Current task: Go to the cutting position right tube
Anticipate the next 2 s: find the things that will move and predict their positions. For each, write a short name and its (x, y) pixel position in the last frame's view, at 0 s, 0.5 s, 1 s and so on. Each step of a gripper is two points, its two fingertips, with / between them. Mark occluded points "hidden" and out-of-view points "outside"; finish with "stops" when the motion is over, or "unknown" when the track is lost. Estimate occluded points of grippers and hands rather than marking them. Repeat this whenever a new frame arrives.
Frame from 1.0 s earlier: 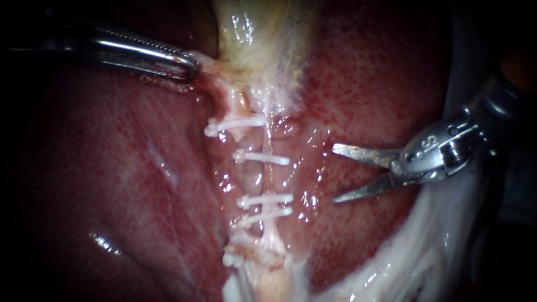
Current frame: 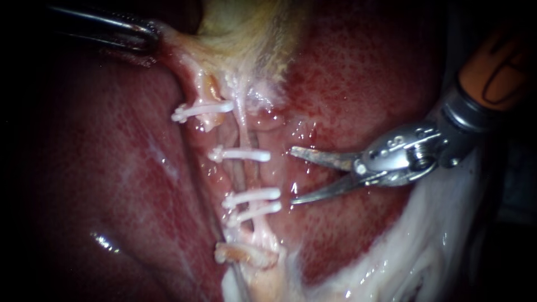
thin pink tube with white clips: (253, 169) (253, 169) (249, 170) (244, 172) (240, 173)
right gripper: (289, 150)/(290, 202) (264, 159)/(260, 200) (241, 168)/(240, 207) (213, 178)/(221, 215) (186, 187)/(201, 221)

